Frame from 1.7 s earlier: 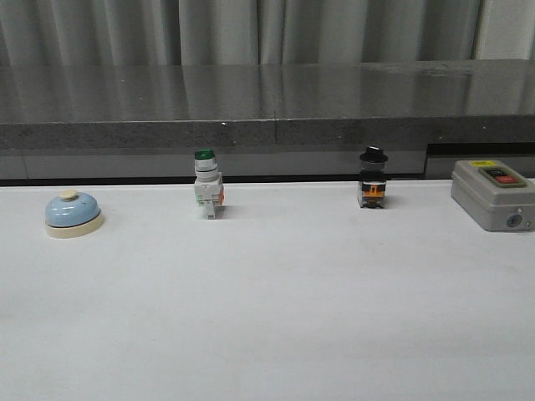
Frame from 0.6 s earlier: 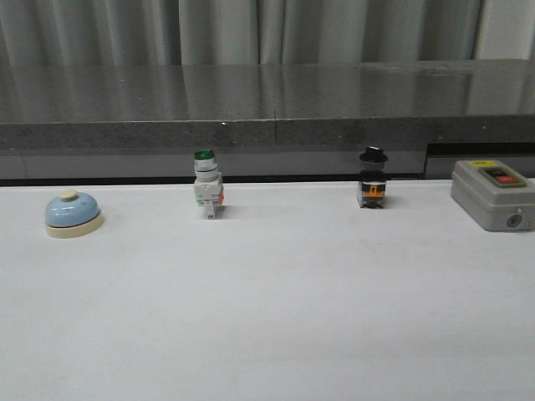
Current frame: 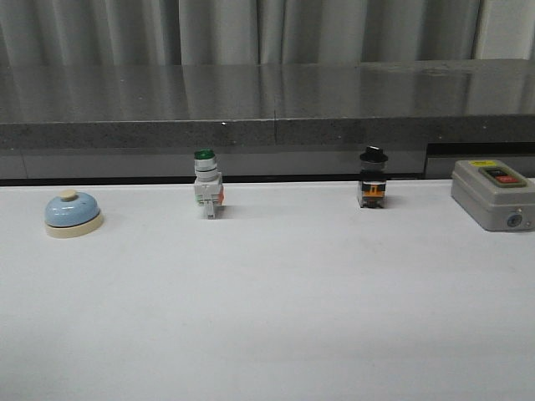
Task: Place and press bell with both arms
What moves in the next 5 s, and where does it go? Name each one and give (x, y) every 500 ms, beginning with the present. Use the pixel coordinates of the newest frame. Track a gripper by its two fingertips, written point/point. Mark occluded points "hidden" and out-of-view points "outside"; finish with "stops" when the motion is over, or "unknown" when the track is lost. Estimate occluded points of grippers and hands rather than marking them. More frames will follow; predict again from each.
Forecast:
blue bell with cream base: (74, 215) (74, 215) (74, 215) (74, 215) (74, 215) (74, 215) (81, 198) (109, 111) (201, 177) (282, 255) (298, 274)
robot's left gripper: outside outside outside/(13, 118) (37, 161)/(96, 159) (52, 209)/(107, 209) (60, 226)/(105, 226) (58, 222)/(96, 223) (91, 123)/(133, 126) (247, 190)/(290, 201) (284, 278)/(327, 298) (285, 276)/(329, 296)

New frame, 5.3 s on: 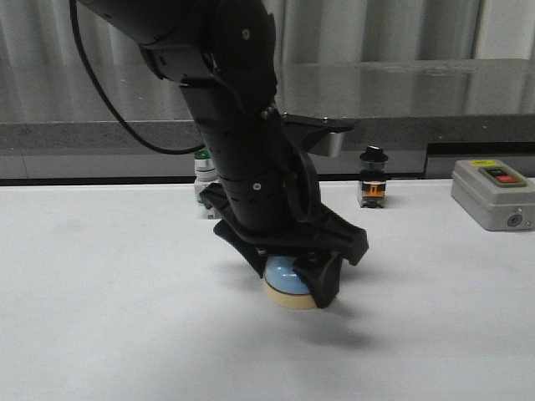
robot's left gripper: (282, 284)/(330, 307) (278, 283)/(342, 314) (267, 180)/(336, 197) (80, 105)/(147, 106) outside outside stops

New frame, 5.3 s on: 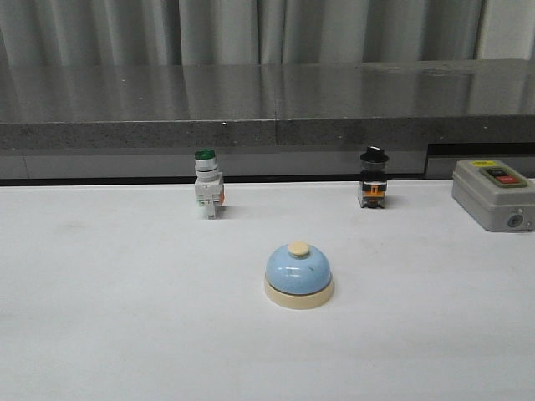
robot's right gripper: outside outside outside outside (489, 111)/(489, 111) (324, 167)/(324, 167) (300, 204)/(300, 204) (300, 217)/(300, 217) (344, 52)/(344, 52) outside outside

